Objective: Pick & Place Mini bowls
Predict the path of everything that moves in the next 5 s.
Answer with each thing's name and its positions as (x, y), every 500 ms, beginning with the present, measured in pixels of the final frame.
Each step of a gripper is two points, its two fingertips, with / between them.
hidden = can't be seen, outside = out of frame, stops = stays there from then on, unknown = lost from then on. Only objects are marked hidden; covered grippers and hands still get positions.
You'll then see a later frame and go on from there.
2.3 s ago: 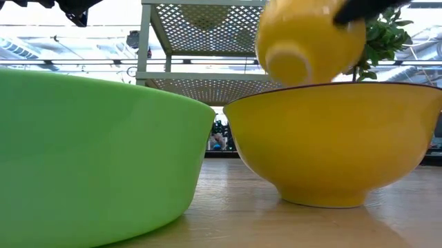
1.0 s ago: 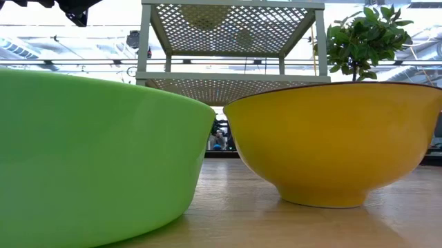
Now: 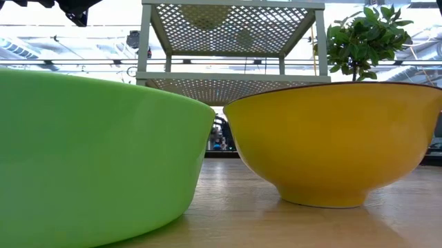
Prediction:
robot's right gripper: outside outside outside outside outside outside outside outside (286, 34)/(279, 36) outside outside

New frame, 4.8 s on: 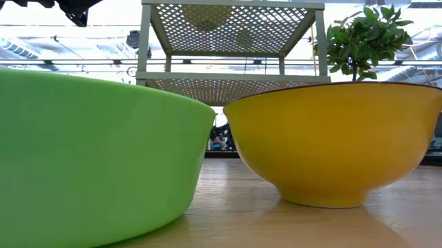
yellow bowl with floral interior: (331, 139) (331, 139) (331, 139) (331, 139) (331, 139) (324, 136) (324, 133) (332, 131) (332, 136) stops
robot's right gripper: outside outside (393, 92)/(371, 104) (417, 103)/(389, 116) (341, 92)/(334, 104) (349, 121)/(341, 131) (344, 125)/(339, 136) (332, 126)/(330, 135) (335, 119)/(333, 124) (331, 113)/(329, 119) (327, 115)/(325, 121)

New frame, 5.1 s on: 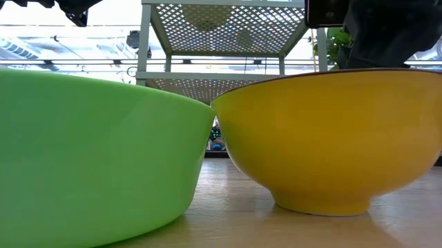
yellow bowl with floral interior: (332, 136) (340, 130) (354, 121) (373, 127) (363, 142) (341, 141) (340, 140) (343, 140) (346, 140) (346, 139) (324, 128)
robot's right gripper: (327, 115)/(325, 121) (332, 135)/(329, 140) (327, 150)/(324, 154) (333, 147)/(333, 147) (331, 125)/(331, 125) (313, 128)/(313, 128) (316, 128)/(316, 127) (322, 127)/(322, 127) (318, 125)/(318, 125) (310, 122)/(309, 122) (278, 113)/(278, 113)

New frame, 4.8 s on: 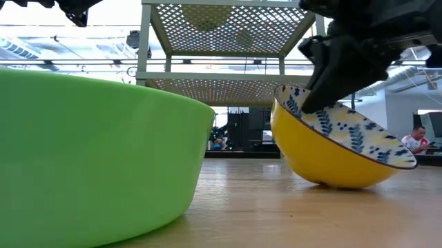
yellow bowl with floral interior: (338, 138) (296, 106) (264, 44) (261, 20) (263, 26) (259, 27) (252, 24) (246, 21) (238, 13) (231, 5) hidden
robot's left gripper: outside outside outside outside outside (215, 17)/(223, 19) (201, 15)/(212, 15) (205, 35)/(218, 32) (205, 35)/(206, 34) (206, 11)/(206, 10) outside
robot's right gripper: (293, 120)/(293, 120) (264, 86)/(264, 86) (258, 21)/(258, 21) (265, 1)/(265, 1) (267, 7)/(267, 7) (265, 10)/(265, 10) (262, 11)/(262, 11) (255, 8)/(255, 8) (246, 3)/(247, 3) outside outside

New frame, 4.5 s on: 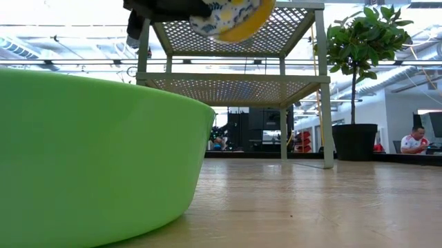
robot's left gripper: (206, 12)/(206, 12) outside outside outside outside (195, 6)/(195, 6) (180, 10)/(180, 10) (187, 5)/(189, 2) (192, 3)/outside (191, 6)/(195, 0) outside

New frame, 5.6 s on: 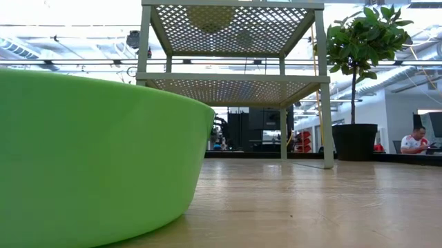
robot's right gripper: outside outside outside/(241, 1) (216, 67)/(214, 71) (206, 98)/(201, 105) (280, 41)/(266, 56) outside/(288, 8) outside outside outside outside

